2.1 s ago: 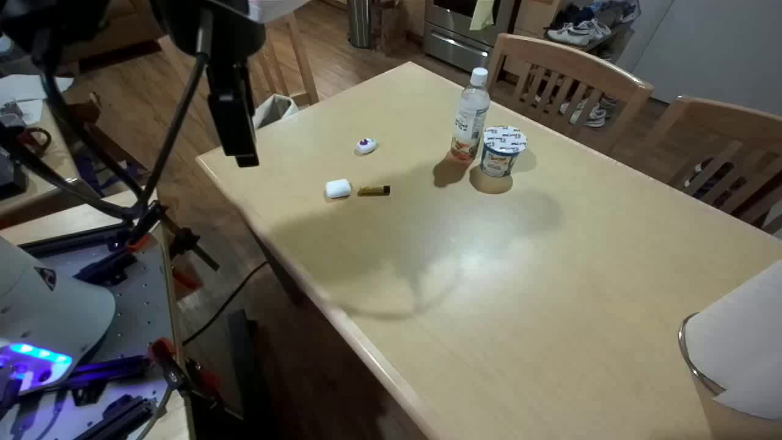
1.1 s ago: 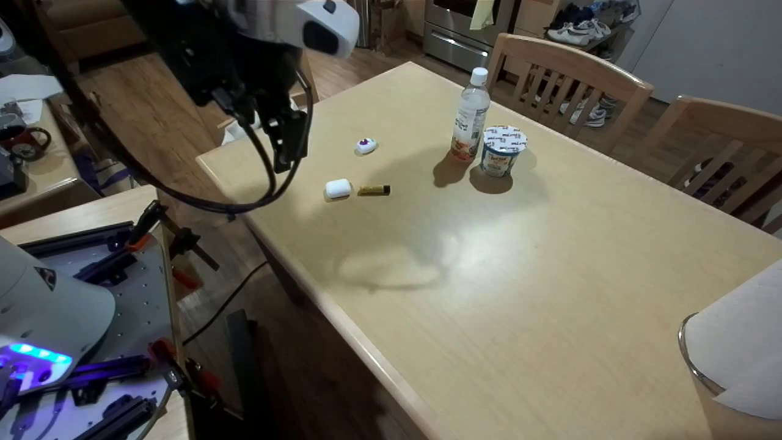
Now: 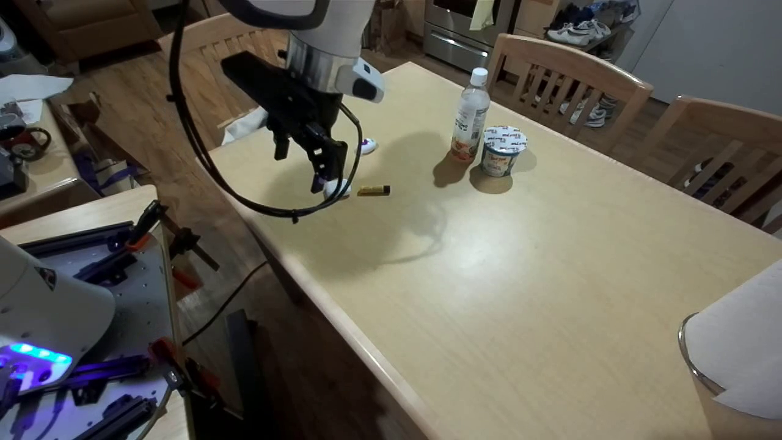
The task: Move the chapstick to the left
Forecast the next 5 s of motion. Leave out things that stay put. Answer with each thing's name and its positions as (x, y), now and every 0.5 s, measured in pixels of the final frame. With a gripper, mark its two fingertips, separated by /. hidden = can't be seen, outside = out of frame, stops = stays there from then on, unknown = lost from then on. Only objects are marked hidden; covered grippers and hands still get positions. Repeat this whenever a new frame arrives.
gripper: (316, 191)/(283, 162) (338, 185)/(306, 168) (348, 179)/(321, 160) (353, 192)/(334, 169) (356, 194)/(341, 174) (371, 185)/(360, 162) (375, 192)/(367, 167) (379, 191)/(379, 165) (367, 191)/(369, 164) (363, 203)/(367, 175) (368, 205)/(369, 187)

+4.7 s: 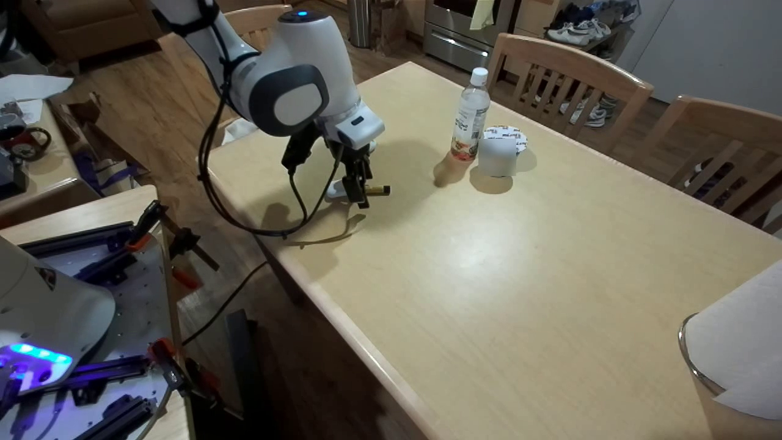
yellow chapstick with black cap: (374, 191) (376, 189) (378, 187) (375, 176) (363, 148) (350, 120) (354, 127) (358, 136) (355, 137) (359, 141) (364, 144)
gripper: (364, 206)/(368, 179) (370, 203)/(371, 189) (373, 199)/(372, 194) (377, 173)/(374, 169) (367, 110)/(362, 109) (352, 120)/(347, 119) (355, 141)/(350, 140) (359, 140)/(353, 139) (356, 141)/(351, 140) (365, 141)/(348, 139) (369, 140)/(342, 137)

